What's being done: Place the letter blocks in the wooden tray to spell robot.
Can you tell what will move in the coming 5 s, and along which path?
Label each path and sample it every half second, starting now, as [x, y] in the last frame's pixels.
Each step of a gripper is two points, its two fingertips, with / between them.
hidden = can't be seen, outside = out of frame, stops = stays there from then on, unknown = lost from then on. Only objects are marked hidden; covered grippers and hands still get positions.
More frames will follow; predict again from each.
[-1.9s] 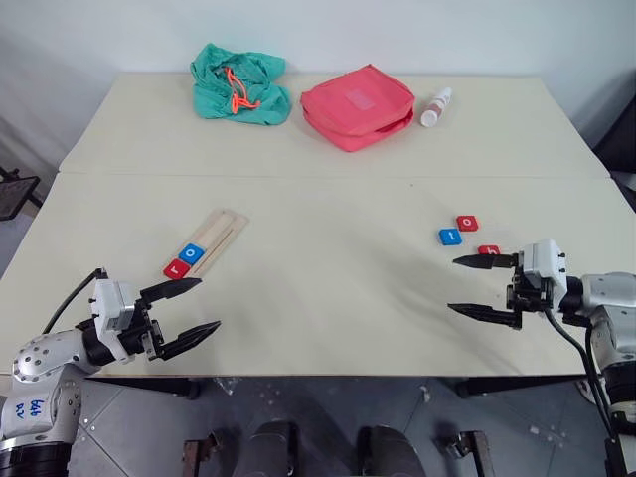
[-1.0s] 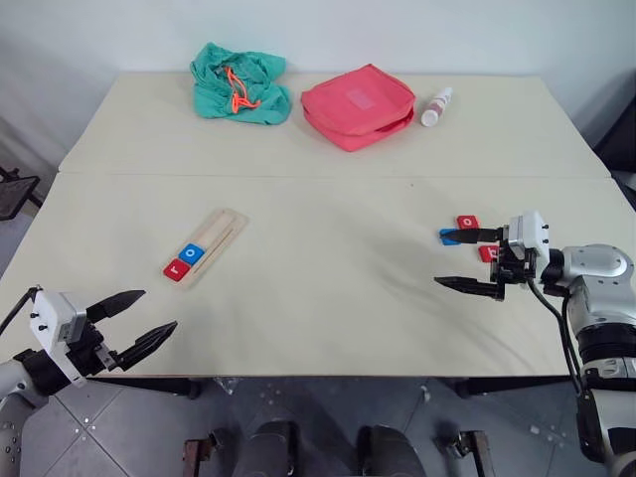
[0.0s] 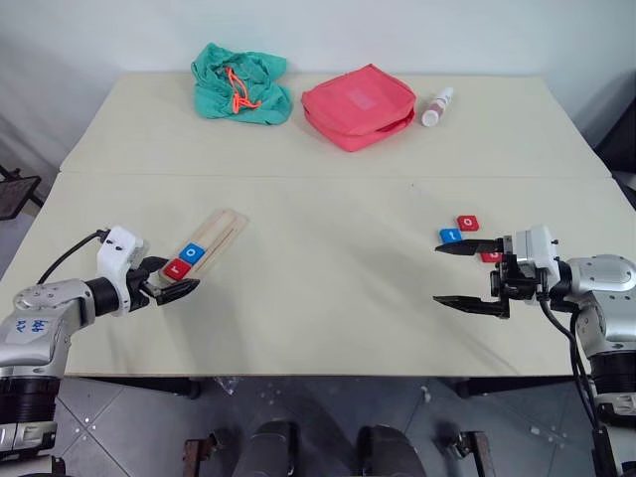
wooden tray: [206, 248] [209, 248] [253, 260] [286, 268] [316, 281] [346, 295] [359, 301] stops
red letter r block: [177, 269] [178, 268] [218, 277] [250, 281] [277, 289] [303, 296] [317, 300] stops
blue letter o block: [192, 253] [194, 253] [236, 265] [269, 273] [297, 283] [324, 294] [337, 299] stops
left gripper: [170, 260]/[200, 281] [173, 258]/[198, 279] [218, 263]/[234, 293] [253, 265]/[262, 301] [282, 273]/[286, 309] [310, 281]/[310, 318] [320, 280]/[319, 318] [312, 270]/[313, 311] [282, 250]/[287, 297] [266, 272]/[271, 321] [260, 278]/[263, 328]
right gripper: [434, 248]/[432, 297] [434, 246]/[432, 295] [439, 248]/[437, 296] [451, 255]/[447, 304] [472, 265]/[465, 315] [492, 275]/[484, 326] [504, 277]/[494, 327] [504, 271]/[493, 321] [505, 260]/[481, 297] [529, 278]/[488, 293] [537, 284]/[491, 293]

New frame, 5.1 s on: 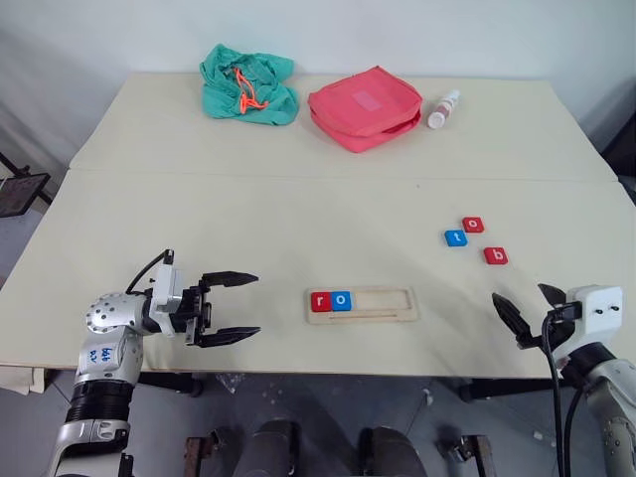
red letter b block: [496, 255] [496, 255] [496, 255] [493, 257] [477, 289] [464, 298] [463, 298] [463, 298] [462, 298] [441, 292] [400, 285]
left gripper: [259, 278]/[261, 328] [264, 278]/[266, 329] [270, 277]/[271, 331] [269, 281]/[270, 334] [262, 274]/[265, 325] [267, 267]/[269, 319] [268, 271]/[269, 322] [268, 275]/[271, 328] [267, 281]/[272, 335] [266, 279]/[272, 332] [264, 275]/[269, 327]
right gripper: [538, 284]/[492, 293] [524, 270]/[482, 277] [508, 254]/[469, 258] [503, 254]/[479, 258] [487, 286]/[464, 288] [474, 295]/[451, 296] [495, 278]/[452, 289] [482, 277]/[461, 304] [466, 280]/[463, 315] [444, 282]/[444, 304] [404, 274]/[403, 297]

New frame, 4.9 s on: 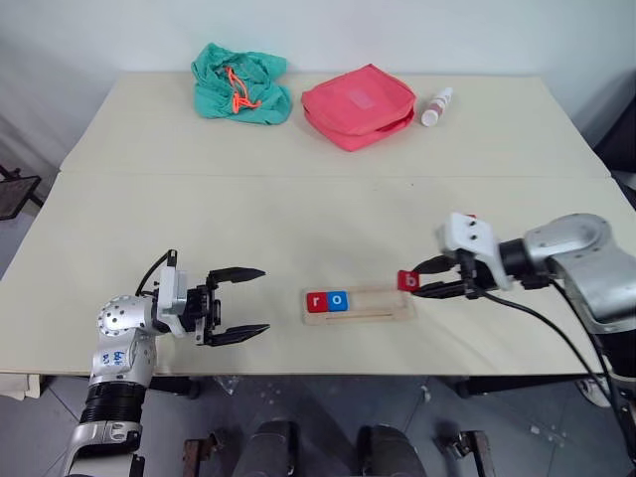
red letter b block: [408, 281] [369, 300] [359, 294] [358, 298] [358, 300] [360, 300] [360, 300] [360, 300] [355, 300] stops
left gripper: [265, 273]/[270, 325] [257, 282]/[261, 334] [258, 283]/[263, 336] [260, 281]/[265, 334] [261, 278]/[266, 331] [264, 269]/[268, 321] [263, 269]/[267, 320] [262, 269]/[266, 321] [262, 284]/[266, 337] stops
right gripper: [412, 270]/[411, 293] [370, 289]/[372, 311] [360, 283]/[363, 305] [386, 262]/[382, 296] [440, 241]/[421, 277] [526, 250]/[484, 265] [533, 254]/[490, 268] [530, 238]/[486, 251] [499, 202]/[459, 210] [478, 207]/[449, 214] [475, 210]/[450, 215]

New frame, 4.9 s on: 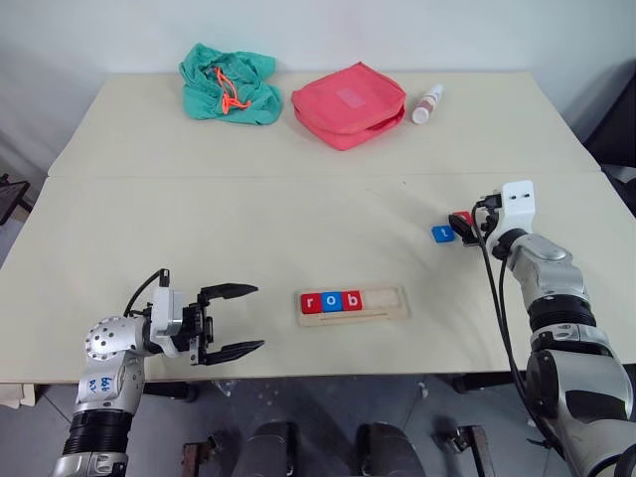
red letter o block: [462, 219] [471, 218] [463, 244] [455, 270] [449, 291] [449, 292] [449, 293] [426, 283] [389, 288] [378, 298] [378, 299]
left gripper: [258, 289]/[264, 342] [260, 282]/[266, 335] [260, 278]/[265, 330] [260, 273]/[263, 324] [259, 272]/[262, 323] [260, 283]/[264, 336] [260, 288]/[266, 341] [262, 283]/[268, 336] [261, 285]/[268, 338] stops
right gripper: [474, 211]/[448, 216] [479, 209]/[457, 215] [476, 232]/[447, 239] [473, 256]/[436, 264] [474, 266]/[433, 282] [461, 271]/[440, 303] [452, 279]/[443, 306] [426, 272]/[420, 294] [387, 277]/[386, 300] [372, 285]/[376, 312] [376, 294]/[379, 314]

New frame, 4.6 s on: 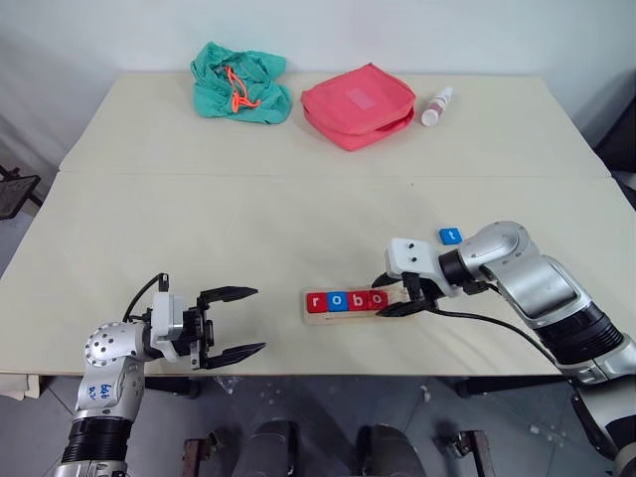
blue letter t block: [450, 236] [450, 236] [450, 236] [451, 236] [453, 237] [455, 237] [453, 237] [450, 236] [446, 242] [452, 266] [444, 290]
left gripper: [258, 290]/[266, 344] [260, 288]/[267, 341] [261, 285]/[267, 338] [256, 284]/[261, 337] [251, 283]/[256, 336] [248, 280]/[254, 333] [253, 276]/[257, 328] [253, 282]/[258, 334] [252, 282]/[257, 334] [254, 281]/[257, 334] [257, 273]/[260, 325]
right gripper: [371, 286]/[376, 314] [378, 296]/[380, 314] [385, 305]/[385, 313] [400, 303]/[396, 309] [433, 288]/[422, 298] [475, 272]/[451, 291] [482, 248]/[446, 261] [467, 226]/[431, 239] [458, 234]/[432, 243] [464, 262]/[440, 267] [462, 281]/[432, 288]

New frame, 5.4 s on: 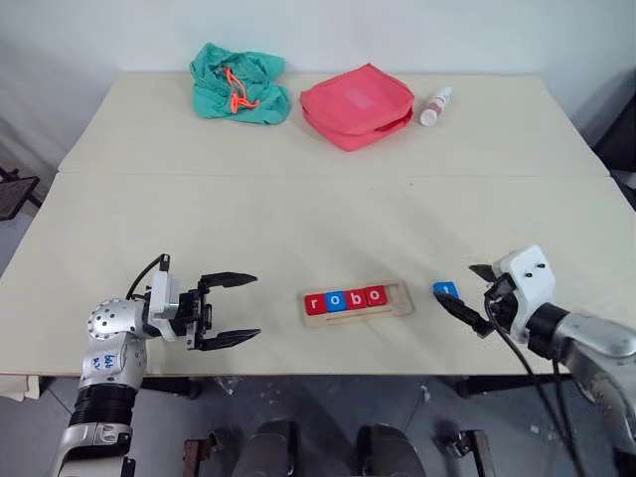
blue letter t block: [445, 290] [443, 289] [441, 289] [426, 281] [404, 282] [396, 292] stops
left gripper: [257, 278]/[260, 330] [257, 282]/[261, 334] [256, 286]/[262, 338] [256, 285]/[263, 337] [254, 286]/[263, 339] [253, 289]/[262, 343] [254, 282]/[264, 336] stops
right gripper: [469, 266]/[433, 292] [460, 271]/[437, 295] [451, 275]/[442, 298] [431, 271]/[431, 293] [408, 271]/[410, 294] [400, 272]/[404, 302] [396, 267]/[399, 292] [389, 270]/[389, 276] [388, 275]/[388, 278] [399, 278]/[399, 281] [395, 284]/[395, 287]

